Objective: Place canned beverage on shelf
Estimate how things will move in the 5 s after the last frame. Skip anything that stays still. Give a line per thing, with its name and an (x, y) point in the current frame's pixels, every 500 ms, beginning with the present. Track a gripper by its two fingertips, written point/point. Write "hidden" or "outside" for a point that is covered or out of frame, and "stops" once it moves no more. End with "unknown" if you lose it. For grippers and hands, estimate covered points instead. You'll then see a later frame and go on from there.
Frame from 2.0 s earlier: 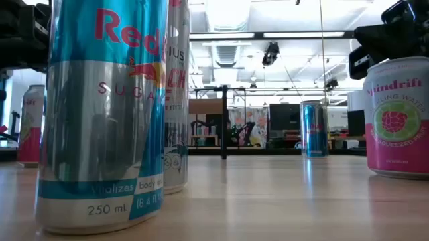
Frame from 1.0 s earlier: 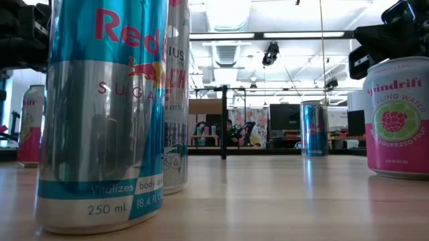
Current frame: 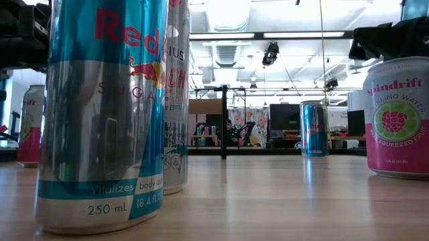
robot's left gripper: (111, 49)/(111, 49) (111, 48)/(111, 48) (113, 39)/(113, 39) (122, 36)/(122, 36) (135, 48)/(135, 48) (134, 39)/(134, 39) (144, 41)/(144, 41) (156, 13)/(156, 13) (153, 21)/(153, 21) (153, 42)/(153, 42) (153, 41)/(153, 41)
robot's right gripper: (352, 46)/(352, 46) (344, 20)/(344, 20) (327, 48)/(327, 48) (325, 51)/(325, 55) (315, 68)/(316, 76) (316, 79)/(319, 82) (325, 72)/(334, 74) (305, 80)/(320, 84) (302, 88)/(313, 90) (303, 100)/(313, 102) (305, 105)/(313, 107)

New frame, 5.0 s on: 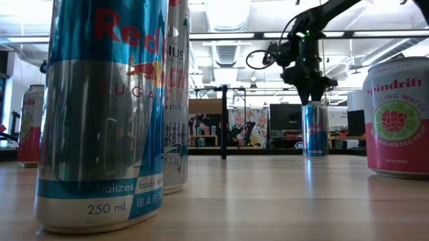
white Celsius can: (314, 128) (316, 127) (315, 128) (314, 128) (311, 123) (296, 101) (265, 83) (251, 71) (220, 52) (211, 48) (211, 49)
robot's left gripper: (153, 41)/(153, 41) (153, 42)/(153, 42) (153, 42)/(153, 42) (153, 42)/(153, 42) (153, 42)/(153, 42) (157, 39)/(158, 38) (160, 45)/(165, 41) (191, 55)/(197, 50) (192, 24)/(197, 17) (201, 38)/(207, 34) (208, 40)/(216, 38)
robot's right gripper: (305, 105)/(313, 107) (305, 103)/(314, 105) (307, 102)/(315, 105) (314, 108)/(317, 110) (308, 105)/(314, 106) (294, 80)/(306, 82) (258, 57)/(270, 63) (253, 47)/(265, 55) (227, 29)/(237, 42) (220, 25)/(229, 39) (219, 24)/(228, 38)

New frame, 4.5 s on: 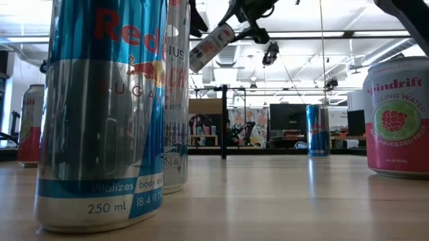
white Celsius can: (211, 48) (211, 49) (211, 49) (212, 50) (210, 65) (212, 72) (212, 75) (211, 78) (209, 79) stops
robot's left gripper: (201, 38)/(207, 34) (208, 40)/(216, 38) (218, 42)/(225, 40) (219, 43)/(224, 40) (217, 55)/(221, 49) (215, 64)/(217, 58) (213, 73)/(216, 68) (213, 74)/(215, 67) (210, 64)/(212, 55) (192, 51)/(196, 43) (180, 50)/(183, 39)
robot's right gripper: (220, 25)/(229, 39) (219, 24)/(228, 38) (220, 26)/(230, 40) (222, 27)/(231, 41) (248, 15)/(261, 27) (267, 2)/(282, 15) (268, 10)/(282, 21) (272, 7)/(286, 19) (272, 8)/(286, 19) (273, 16)/(287, 25) (253, 30)/(263, 42)

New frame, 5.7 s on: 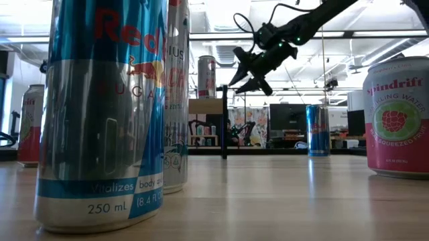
robot's left gripper: (186, 78)/(188, 76) (196, 84)/(196, 83) (199, 85)/(199, 85) (194, 88)/(194, 88) (195, 88)/(195, 87) (185, 80)/(185, 80) (176, 38)/(177, 34) (180, 41)/(182, 36) outside outside outside
robot's right gripper: (229, 85)/(233, 90) (224, 89)/(224, 89) (217, 91)/(217, 91) (213, 91)/(213, 91) (215, 93)/(215, 93) (228, 77)/(228, 77) (276, 44)/(276, 44) (280, 38)/(280, 38) (286, 3)/(286, 4) outside outside

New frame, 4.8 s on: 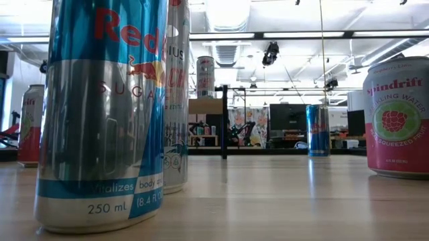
white Celsius can: hidden hidden hidden hidden hidden hidden hidden (257, 8) (257, 10) (261, 24) (291, 104)
robot's left gripper: outside outside outside (204, 8)/outside (203, 7)/outside outside outside outside outside outside outside

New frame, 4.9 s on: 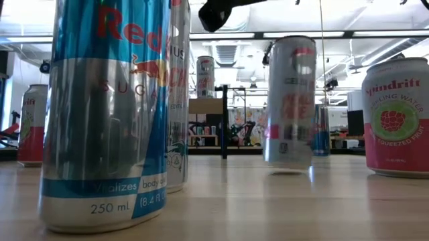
white Celsius can: (290, 104) (294, 107) (294, 107) (296, 108) (299, 108) (277, 55) (265, 30) (275, 27) (275, 29) (244, 34) (213, 53)
robot's left gripper: outside (231, 7)/outside (205, 39)/(205, 9) (200, 50)/(202, 21) (195, 60)/(199, 35) (203, 42)/(202, 15) (248, 18)/outside (284, 25)/outside (284, 18)/outside (243, 28)/(245, 12) (210, 48)/(213, 40)
robot's right gripper: outside outside (292, 20)/(308, 45) (284, 52)/(299, 73) (296, 69)/(303, 79) (283, 1)/(288, 24) outside/(271, 6) outside/(285, 9) outside/(286, 4) outside outside/(300, 4)

